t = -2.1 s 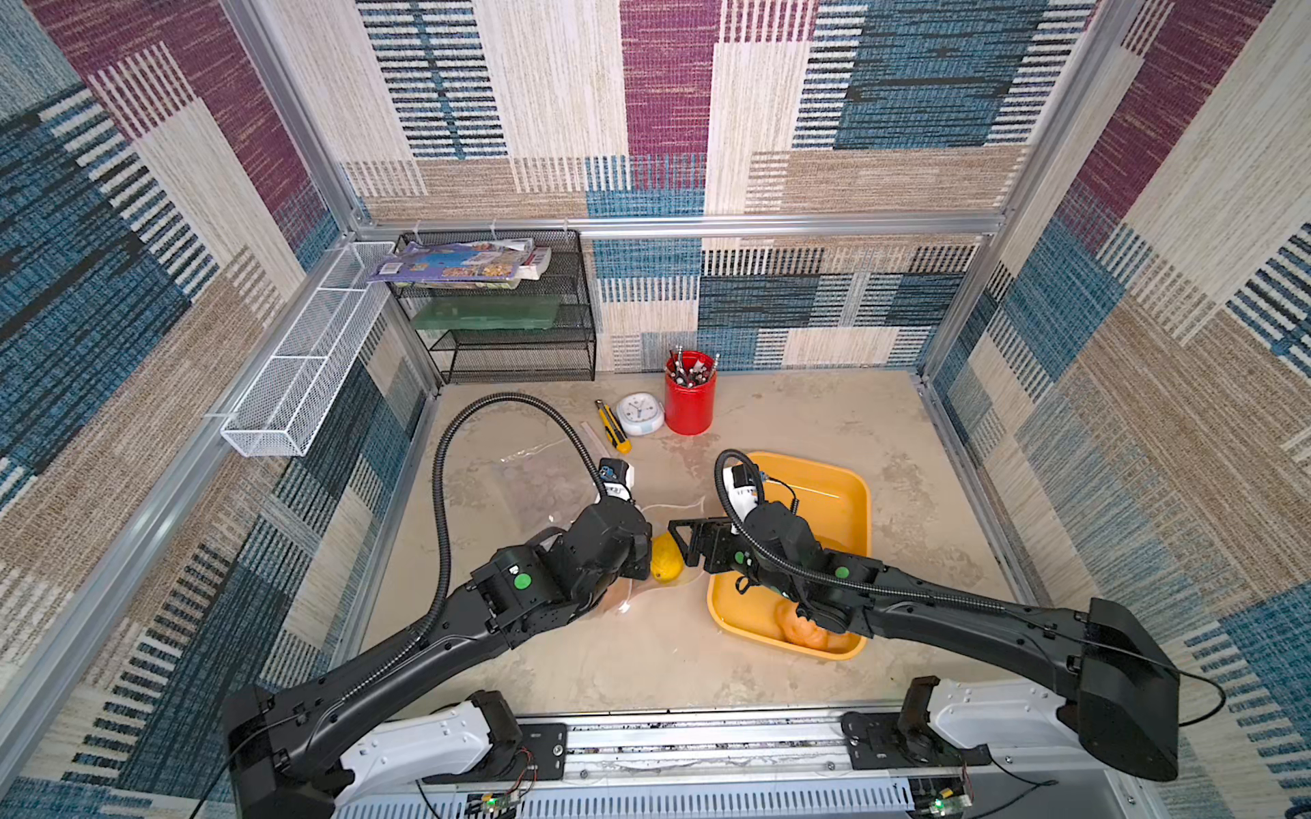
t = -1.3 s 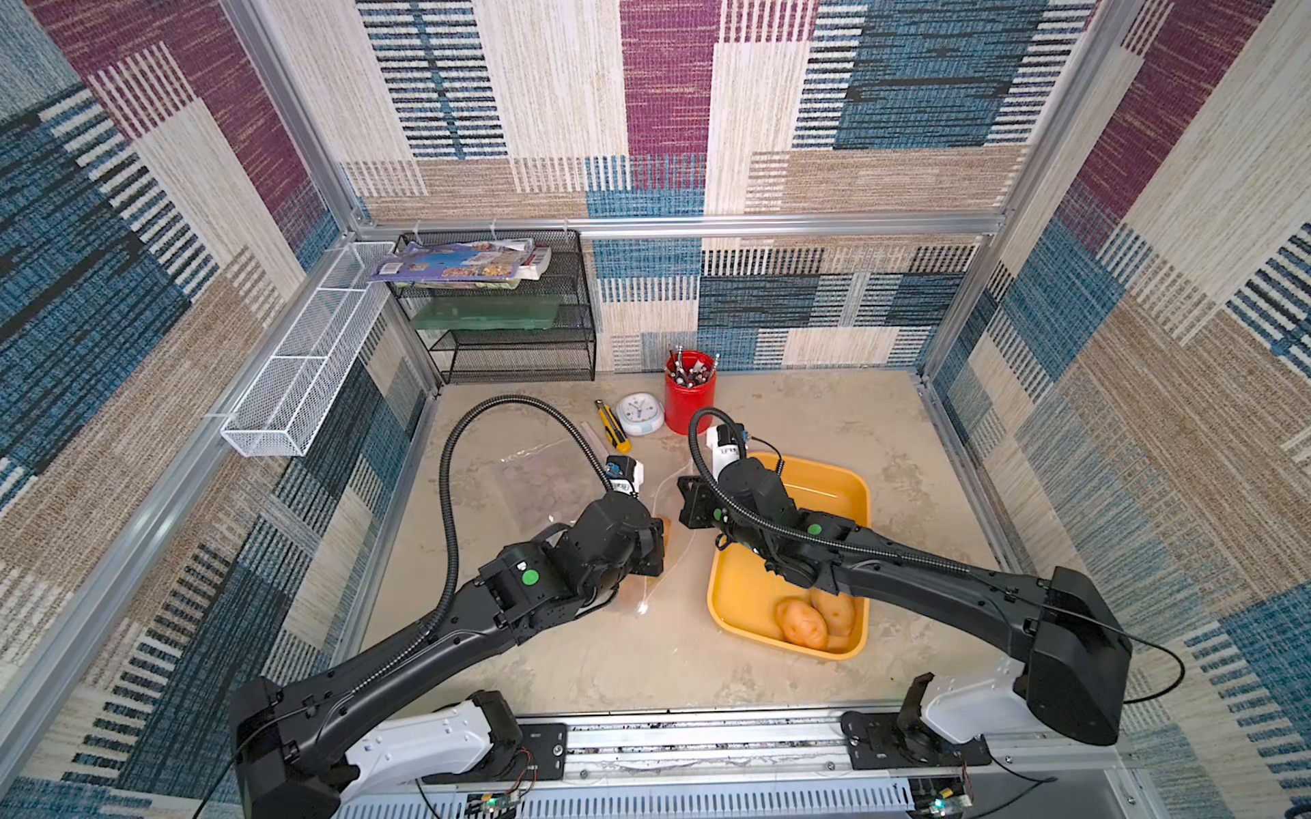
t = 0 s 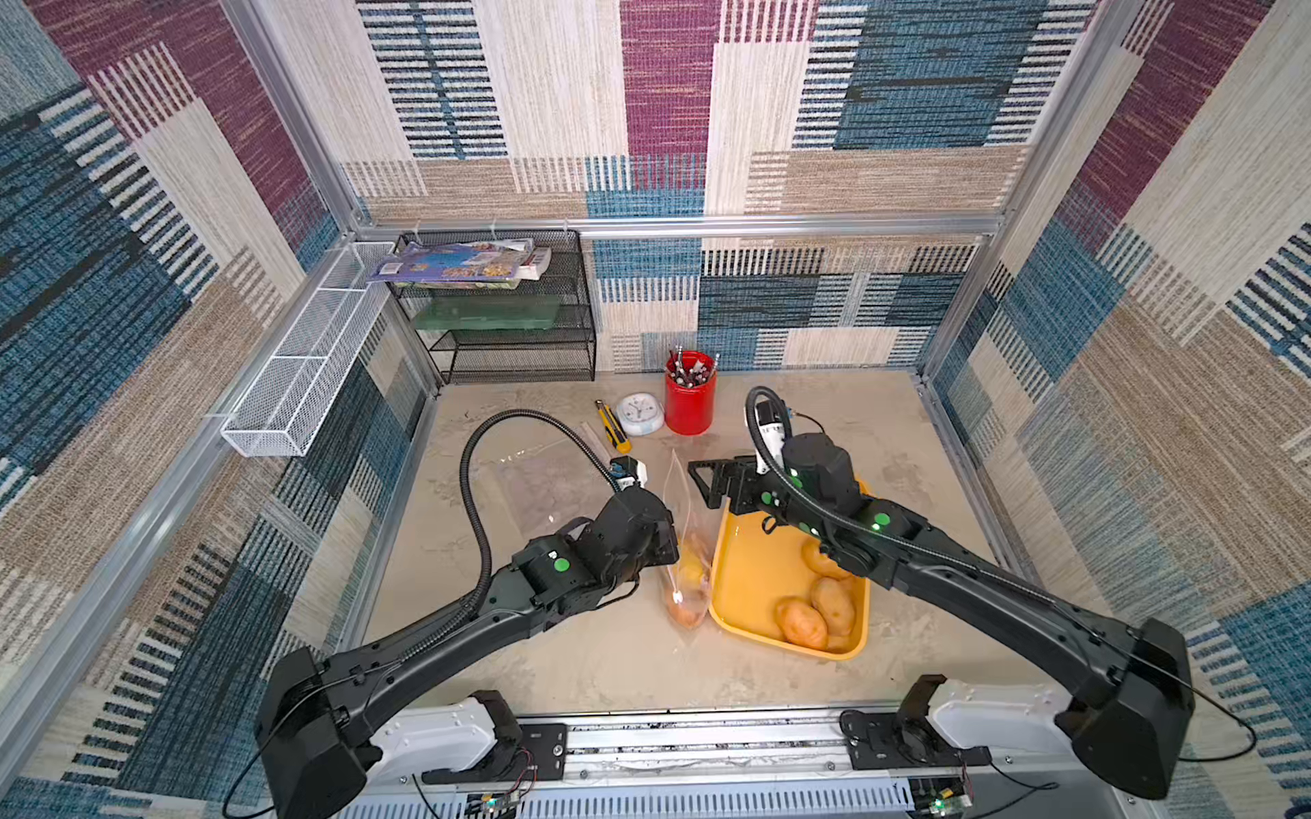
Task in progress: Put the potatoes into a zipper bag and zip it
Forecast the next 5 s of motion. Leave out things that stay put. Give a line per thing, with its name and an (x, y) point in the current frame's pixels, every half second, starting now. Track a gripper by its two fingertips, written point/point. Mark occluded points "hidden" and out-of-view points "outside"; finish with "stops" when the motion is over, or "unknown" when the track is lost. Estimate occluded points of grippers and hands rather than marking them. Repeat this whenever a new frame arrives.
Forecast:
clear zipper bag: (684, 549) (681, 547) (677, 546) (674, 545) (674, 545) (666, 541) (664, 541) stops
small orange-brown potato: (690, 551) (689, 547) (686, 544) (684, 543) (684, 543) (676, 545) (672, 547) stops
robot's left gripper: (667, 523)/(668, 523) (661, 518)/(662, 518) (658, 516)/(660, 515) (657, 514)/(659, 514) (657, 514)/(659, 513) (656, 513)/(658, 512) (656, 512)/(657, 512) (655, 512)/(656, 512) (655, 512)/(656, 512) (632, 517)/(659, 510) (634, 556)/(673, 541)
robot's right gripper: (690, 466)/(734, 460) (756, 504)/(794, 495) (702, 603)/(735, 557) (686, 622)/(713, 582) (652, 610)/(674, 583) (664, 589)/(681, 574) (672, 583)/(691, 568) (684, 575)/(690, 570) stops

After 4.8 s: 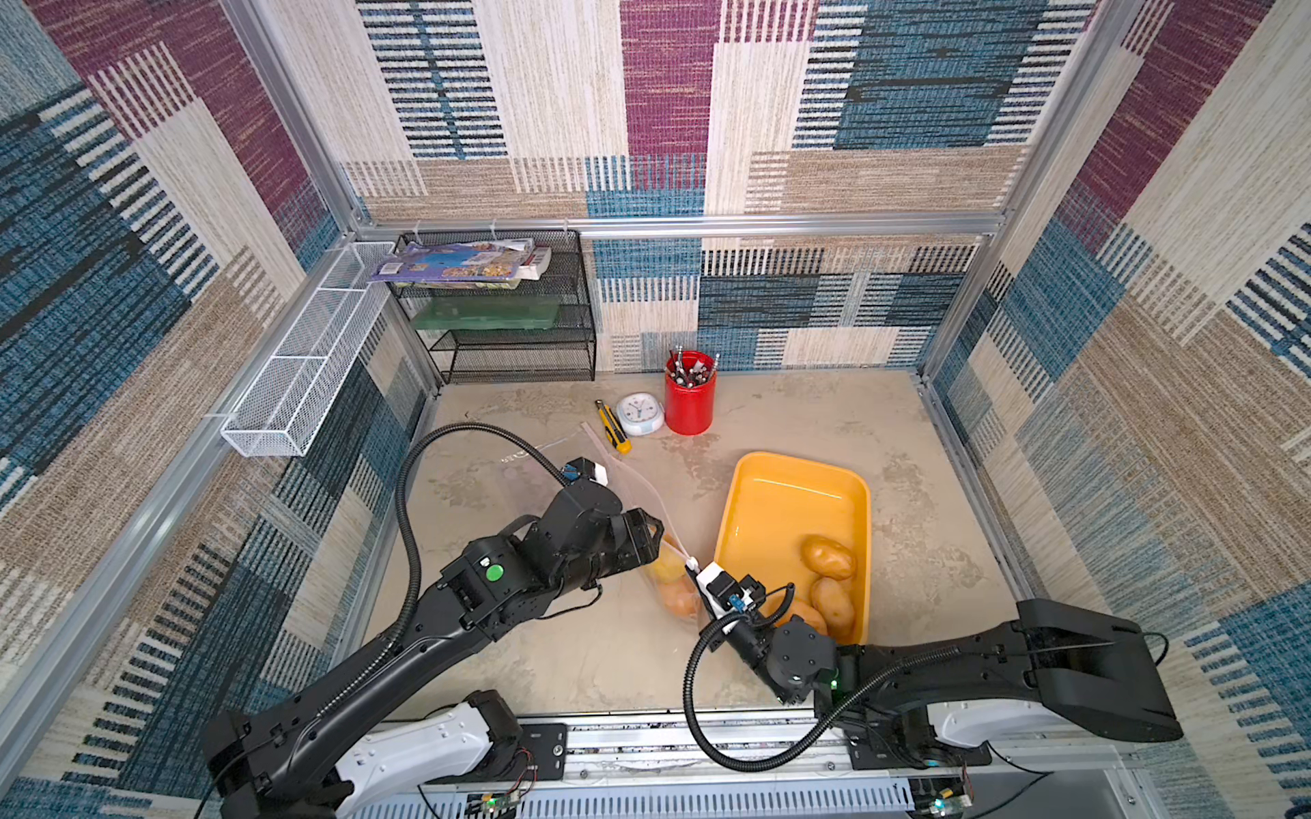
clear zipper bag: (658, 545) (653, 549) (649, 549) (649, 551) (648, 550) (646, 548) (645, 547) (646, 551) (647, 561) (647, 571) (647, 576)
yellow potato: (666, 563) hidden hidden (660, 569) (659, 569) (658, 568) (658, 567) (656, 569) (651, 574) (645, 579) (645, 586)
small orange-brown potato: (664, 549) hidden hidden hidden hidden hidden hidden hidden hidden (639, 561) (636, 564)
robot's left gripper: (621, 540)/(660, 527) (640, 570)/(681, 553) (646, 575)/(685, 557) (660, 565)/(686, 552) (656, 566)/(673, 558) (659, 565)/(672, 559) (666, 566)/(675, 562) (669, 564)/(671, 563) (659, 545)/(660, 544) (633, 529)/(635, 528) (612, 515)/(613, 513)
robot's right gripper: (687, 568)/(688, 566) (683, 564)/(684, 563) (671, 566)/(673, 565) (670, 568)/(672, 567) (673, 566)/(675, 565) (669, 566)/(670, 565) (668, 562)/(669, 561) (667, 568)/(668, 567) (669, 582)/(670, 580) (674, 590)/(675, 588) (685, 596)/(686, 594)

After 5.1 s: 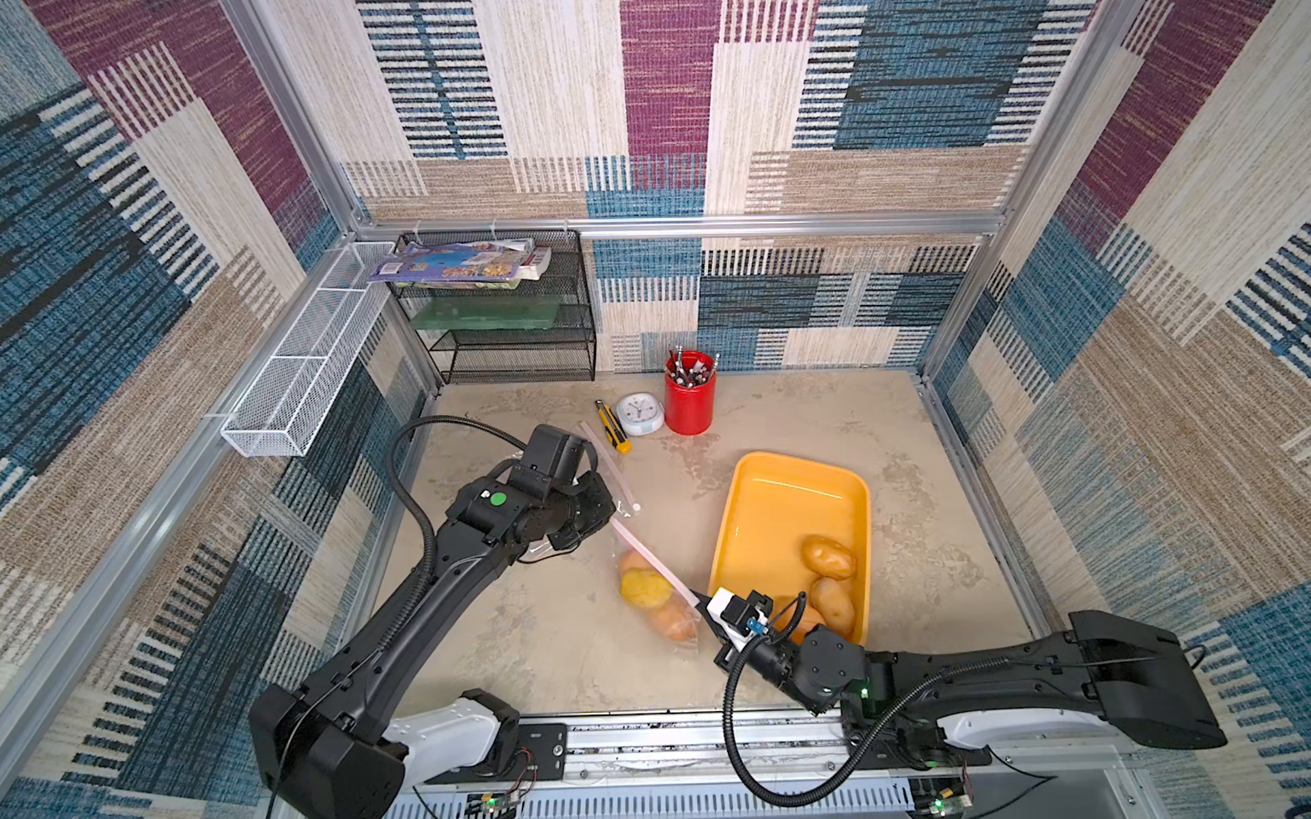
clear zipper bag: (647, 577) (649, 575) (649, 573) (662, 557) (678, 498) (696, 471) (690, 461) stops
yellow potato: (645, 588) (645, 584) (645, 584) (655, 567) (672, 504) (688, 473) (684, 469) (685, 468) (680, 472) (682, 471) (692, 467)
orange-brown potato: (674, 620) (674, 614) (674, 612) (682, 600) (692, 536) (701, 510) (699, 502) (699, 501) (699, 504) hidden hidden
small orange-brown potato: (635, 565) (633, 563) (631, 561) (633, 553) (651, 498) (674, 467) stops
robot's left gripper: (607, 511)/(609, 510) (589, 499)/(591, 498) (583, 493)/(585, 492) (594, 479)/(595, 477) (629, 421)/(630, 420) (663, 399)/(672, 390) (600, 412)/(633, 388) (568, 454)/(607, 432) (563, 458)/(599, 441) (471, 541)/(516, 507) (465, 551)/(510, 516)
robot's right gripper: (686, 596)/(687, 595) (690, 598)/(691, 596) (692, 597)/(693, 595) (716, 555)/(717, 554) (723, 488)/(724, 487) (734, 466)/(735, 465) (737, 447)/(738, 446) (743, 429)/(775, 422) (689, 496)/(723, 477) (619, 491)/(653, 486) (607, 484)/(639, 481)

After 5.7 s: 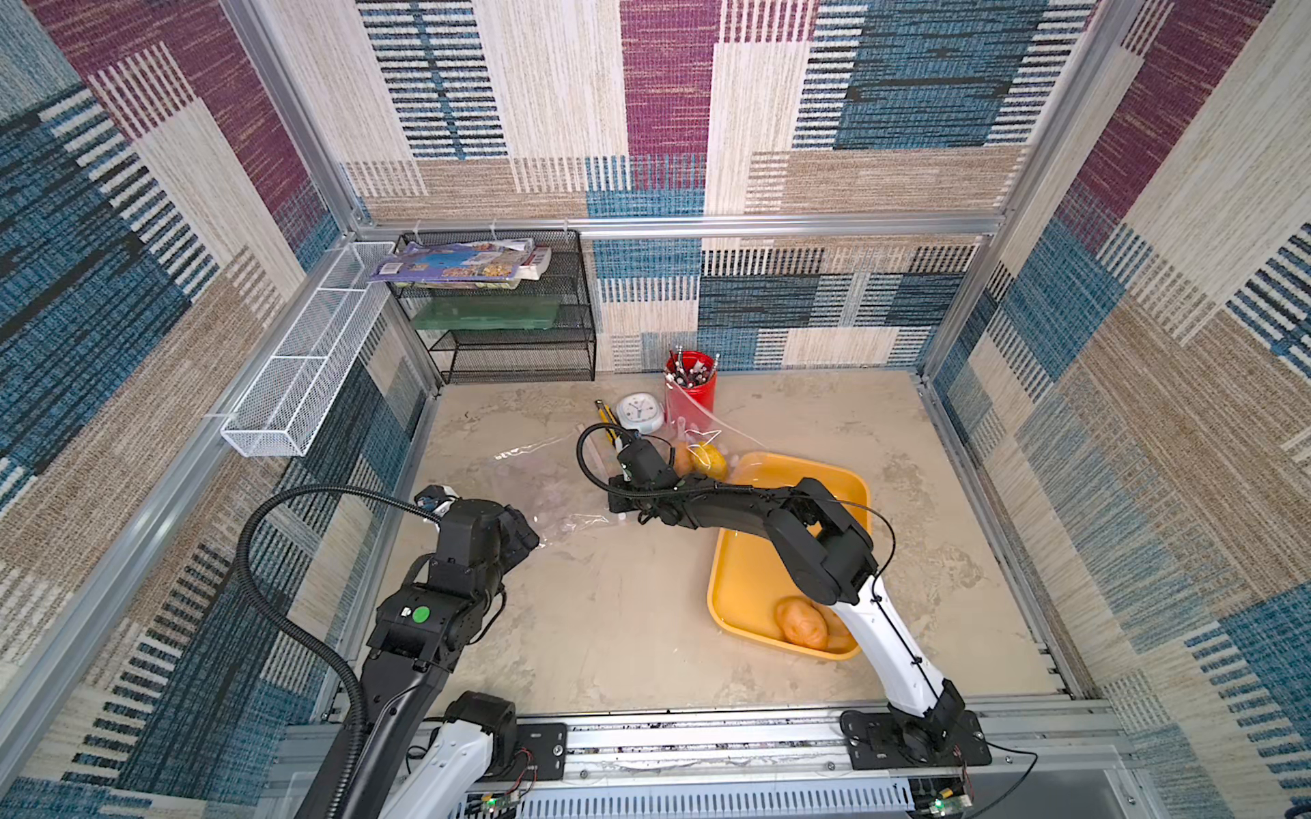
clear zipper bag: (557, 487) (563, 500) (583, 523) (605, 529) (612, 526) stops
robot's left gripper: (475, 549)/(519, 516) (483, 547)/(526, 514) (528, 525)/(567, 499) (603, 498)/(638, 484) (637, 490)/(662, 483) (646, 487)/(650, 487) stops
robot's right gripper: (610, 490)/(613, 489) (620, 499)/(621, 498) (638, 517)/(639, 517) (661, 528)/(662, 527) (663, 526)/(664, 525) (662, 525)/(664, 524) (654, 530)/(664, 525) (657, 527)/(670, 520) (676, 504)/(693, 499) (647, 487)/(663, 483) (679, 507)/(684, 506)

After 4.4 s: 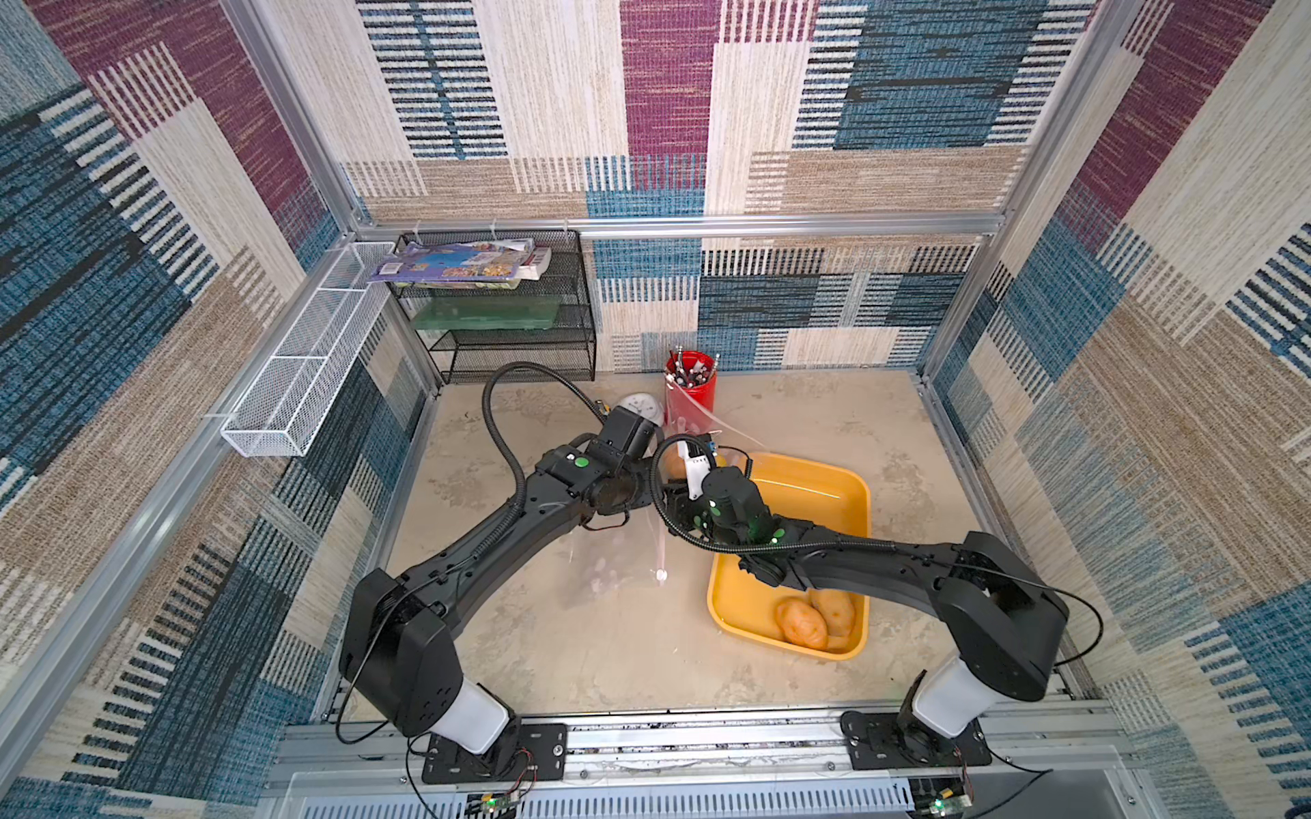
clear zipper bag: (612, 526) (621, 530) (619, 530) (620, 531) (622, 535) (619, 544) (617, 560) stops
golden-brown potato: hidden hidden hidden hidden (828, 557) (828, 557) (828, 557) hidden hidden hidden (773, 530)
robot's left gripper: (647, 489)/(649, 489) (647, 490)/(649, 489) (648, 491)/(649, 490) (643, 494)/(644, 493) (637, 496)/(638, 496) (641, 503)/(642, 503) (637, 521)/(638, 521) (644, 529)/(645, 529) stops
robot's right gripper: (651, 488)/(668, 483) (669, 499)/(674, 498) (684, 517)/(691, 516) (685, 525)/(697, 523) (690, 527)/(705, 526) (680, 524)/(707, 520) (684, 532)/(721, 525) (756, 506)/(804, 514) (805, 538)/(853, 553) (785, 559)/(834, 575) (765, 543)/(813, 555)

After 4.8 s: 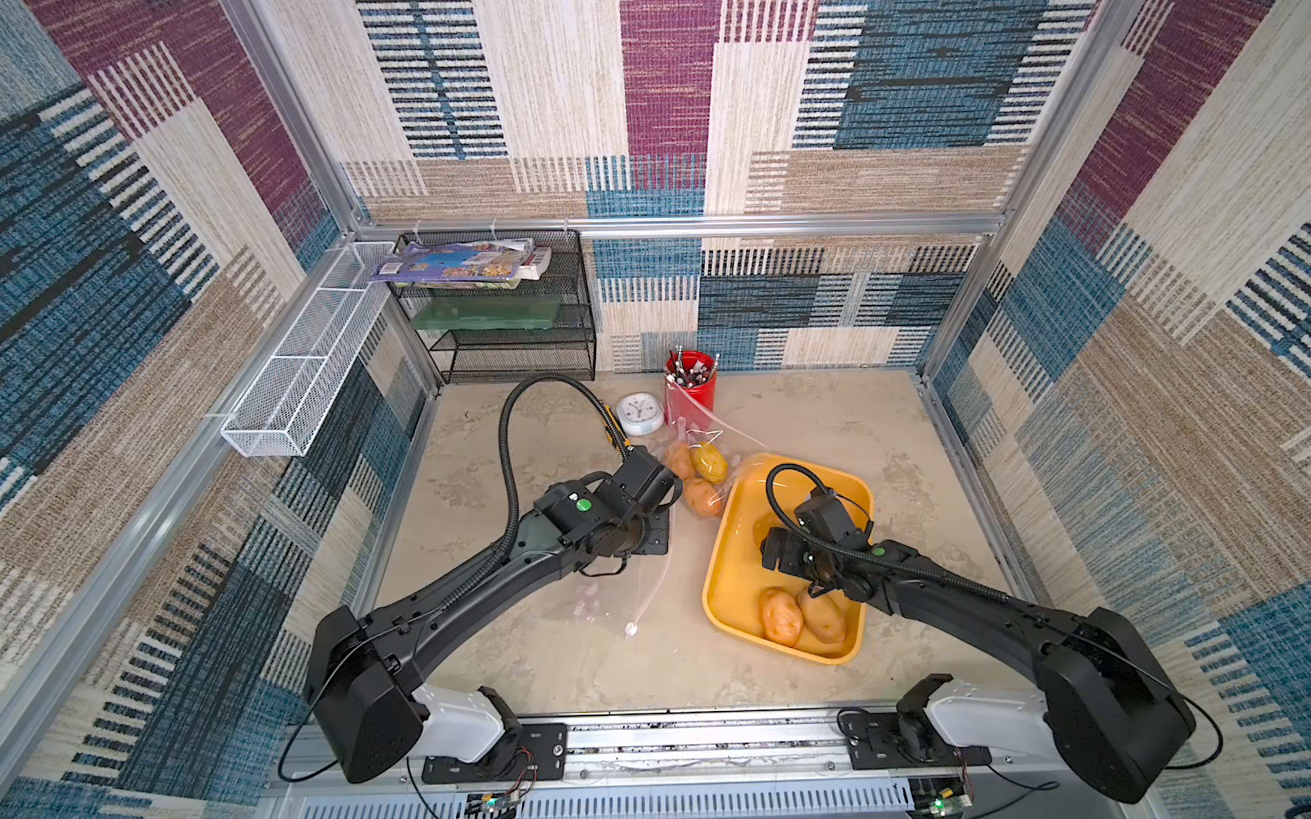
clear zipper bag: (612, 565) (614, 564) (615, 564) (619, 562) (629, 560) stops
golden-brown potato: (776, 534) (768, 523) (759, 512) (752, 504) stops
robot's left gripper: (649, 531)/(651, 531) (650, 531)/(652, 531) (651, 529)/(653, 530) (636, 514)/(637, 514) (637, 503)/(639, 503) (643, 508)/(645, 508) (646, 508)/(647, 508) (627, 502)/(628, 502) (639, 507)/(640, 507) (648, 511)/(649, 511) (648, 512)/(650, 512)
robot's right gripper: (763, 546)/(809, 558) (742, 532)/(790, 539) (674, 521)/(724, 520) (662, 527)/(671, 527) (689, 543)/(691, 543) (687, 541)/(717, 539) (689, 531)/(735, 525) (683, 517)/(726, 512) (761, 496)/(803, 508) (747, 504)/(790, 517) (735, 500)/(769, 510)

